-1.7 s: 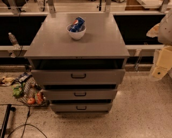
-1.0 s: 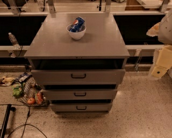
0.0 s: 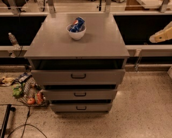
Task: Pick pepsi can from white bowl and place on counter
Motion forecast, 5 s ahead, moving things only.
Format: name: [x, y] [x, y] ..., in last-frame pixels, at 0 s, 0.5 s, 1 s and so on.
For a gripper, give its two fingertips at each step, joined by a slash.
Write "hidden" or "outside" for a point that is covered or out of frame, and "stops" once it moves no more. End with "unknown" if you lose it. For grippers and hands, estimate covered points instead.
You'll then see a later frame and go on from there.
robot gripper with yellow fingers: [150, 39]/[169, 5] [139, 21]/[155, 4] [135, 13]/[150, 4] [132, 12]/[146, 6] [120, 14]/[134, 12] [108, 13]/[122, 15] [99, 10]/[113, 16] [97, 8]/[111, 16] [91, 11]/[104, 18] [85, 13]/[96, 21] [81, 14]/[89, 20]

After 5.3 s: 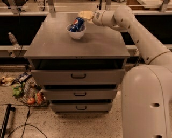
blue pepsi can: [77, 26] [77, 26] [77, 26] [77, 25] [76, 24] [75, 22] [73, 14] [81, 8] [88, 9] [95, 13] [102, 17]
robot gripper with yellow fingers: [78, 14]/[86, 20] [76, 15]/[86, 22] [76, 16]/[85, 22] [75, 16]/[84, 21] [75, 14]/[83, 18] [75, 12]/[82, 16] [73, 4]/[80, 7] [81, 1]/[88, 2] [87, 2]/[95, 2] [93, 6]/[101, 4] [99, 9]/[107, 6]

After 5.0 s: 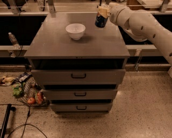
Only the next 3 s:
blue pepsi can: [102, 17] [100, 21] [97, 23] [96, 25] [95, 26] stops
robot gripper with yellow fingers: [99, 9]/[107, 6] [95, 15]/[104, 10] [92, 18]/[102, 12] [90, 20]/[101, 14] [88, 21]/[99, 15] [90, 23]/[115, 10] [105, 20]/[133, 9]

